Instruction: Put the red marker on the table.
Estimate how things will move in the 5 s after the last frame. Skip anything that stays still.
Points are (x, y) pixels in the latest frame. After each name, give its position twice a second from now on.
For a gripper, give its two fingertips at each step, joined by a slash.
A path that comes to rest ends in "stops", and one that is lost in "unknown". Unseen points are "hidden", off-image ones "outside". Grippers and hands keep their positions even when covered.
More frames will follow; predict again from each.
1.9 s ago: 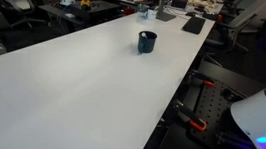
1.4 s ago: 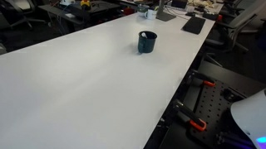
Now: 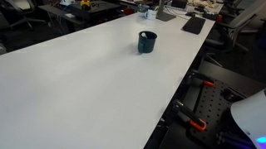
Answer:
gripper: outside outside outside outside/(195, 0) outside/(195, 1) (186, 8)/(191, 15) (174, 10)/(179, 20) (160, 7)/(164, 18) (158, 5)/(161, 16) (157, 6)/(160, 17) (148, 9)/(153, 19)

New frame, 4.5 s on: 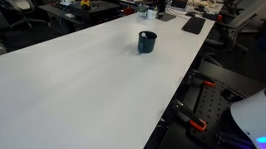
white marker with red cap: (147, 40) (147, 40) (147, 40) (147, 40) (147, 40) (146, 40) (142, 38) (141, 37) (140, 37) (140, 32) (139, 18)
dark green mug: (147, 42) (147, 42) (147, 42) (147, 42) (147, 42) (146, 42) (142, 40) (142, 40) (142, 40) (142, 40) (144, 39)
gripper: (156, 7)/(160, 17) (147, 10)/(153, 20) (139, 18)/(146, 26) (139, 27)/(148, 32) (143, 31)/(150, 34) (142, 32)/(147, 34) (139, 30)/(145, 33) (137, 30)/(144, 33) (137, 35)/(141, 37) (138, 36)/(140, 37) (141, 22)/(143, 23)

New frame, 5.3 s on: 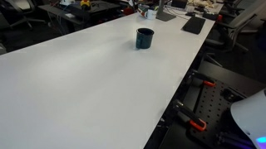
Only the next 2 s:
white marker with red cap: (137, 8) (111, 4) (98, 25) (102, 37) (106, 49)
gripper: (133, 8)/(135, 9) (106, 2)/(108, 3) (96, 27)/(99, 27) (101, 43)/(103, 42) (99, 42)/(108, 40)

